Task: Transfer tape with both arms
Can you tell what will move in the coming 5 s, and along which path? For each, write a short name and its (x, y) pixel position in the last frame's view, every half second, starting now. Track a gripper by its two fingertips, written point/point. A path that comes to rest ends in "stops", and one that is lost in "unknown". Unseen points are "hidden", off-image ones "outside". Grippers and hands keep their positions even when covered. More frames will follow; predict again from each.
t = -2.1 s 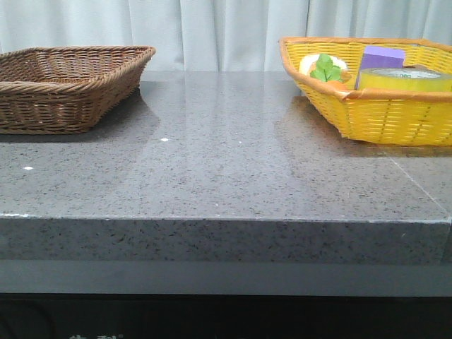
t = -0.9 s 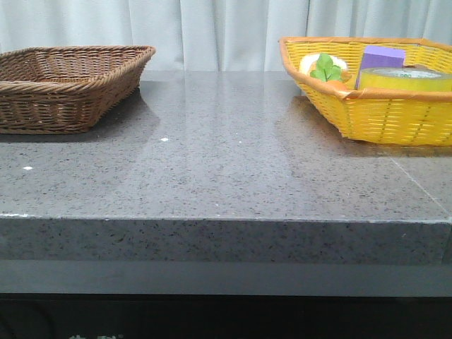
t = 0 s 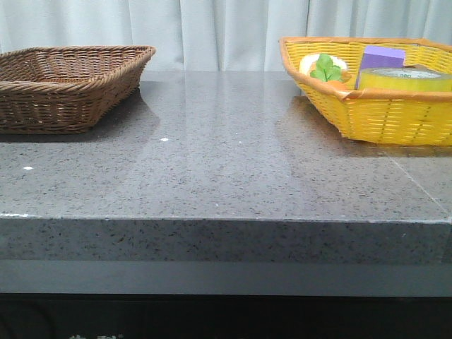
yellow tape roll: (405, 91) (405, 91) (405, 91) (405, 91) (405, 91) (407, 91) (411, 89) (346, 25) (236, 60) (204, 102) (205, 114)
robot's right gripper: outside outside outside outside (446, 39)/outside (425, 83)/outside (435, 91)/(451, 93) (396, 0)/(413, 2) (242, 46)/(258, 46) (225, 106)/(242, 103) (217, 41)/(253, 38)

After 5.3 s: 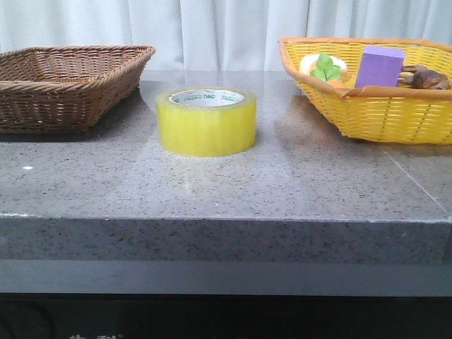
yellow tape roll: (206, 121) (206, 121) (206, 121) (206, 121) (206, 121) (200, 122) (203, 64) (130, 3) (92, 36) (55, 70) (46, 78)
robot's left gripper: outside outside outside (152, 15)/(192, 21) (203, 93)/(237, 103) (211, 122)/(229, 129) (222, 62)/(233, 64) outside/(160, 2) (60, 23)/(71, 25) (66, 79)/(77, 81) (56, 53)/(80, 57)

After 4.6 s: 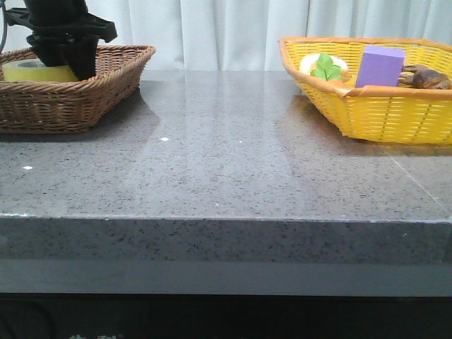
robot's left gripper: (64, 78)/(80, 82) (54, 27)/(79, 31) outside outside outside outside stops

